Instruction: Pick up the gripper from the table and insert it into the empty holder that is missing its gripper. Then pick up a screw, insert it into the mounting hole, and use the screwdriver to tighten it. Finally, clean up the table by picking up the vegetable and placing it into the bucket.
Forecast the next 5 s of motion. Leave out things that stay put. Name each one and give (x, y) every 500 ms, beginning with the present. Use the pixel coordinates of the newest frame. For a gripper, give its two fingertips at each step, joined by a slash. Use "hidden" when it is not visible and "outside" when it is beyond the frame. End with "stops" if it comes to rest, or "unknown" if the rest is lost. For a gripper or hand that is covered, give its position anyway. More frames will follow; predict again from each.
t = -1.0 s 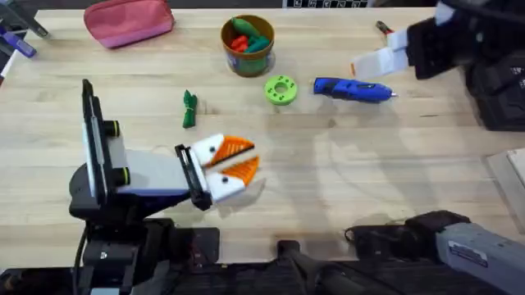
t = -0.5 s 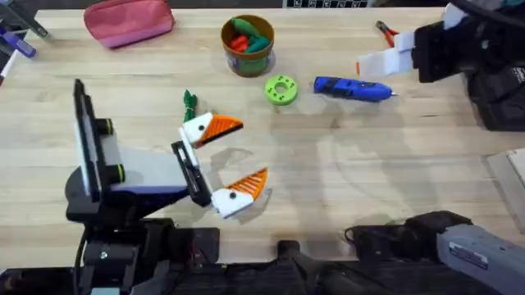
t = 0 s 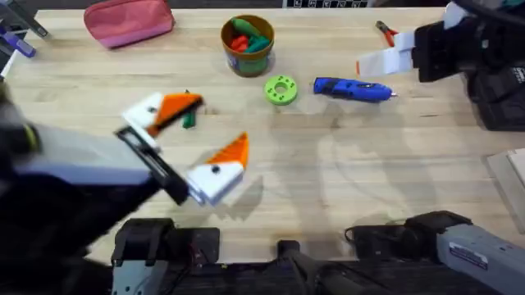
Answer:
green toy vegetable: (189, 109) (189, 109) (189, 109) (189, 109) (189, 109) (189, 109) (189, 108) (174, 73) (188, 19) (238, 21) (241, 25)
left gripper: (203, 99)/(245, 132) (171, 93)/(219, 114) (140, 88)/(192, 96) (144, 93)/(191, 96) (168, 104)/(208, 107) (171, 108)/(209, 109) (184, 106)/(197, 109) (173, 69)/(181, 73) (187, 14)/(195, 18) (238, 18)/(244, 22) (240, 22)/(247, 26)

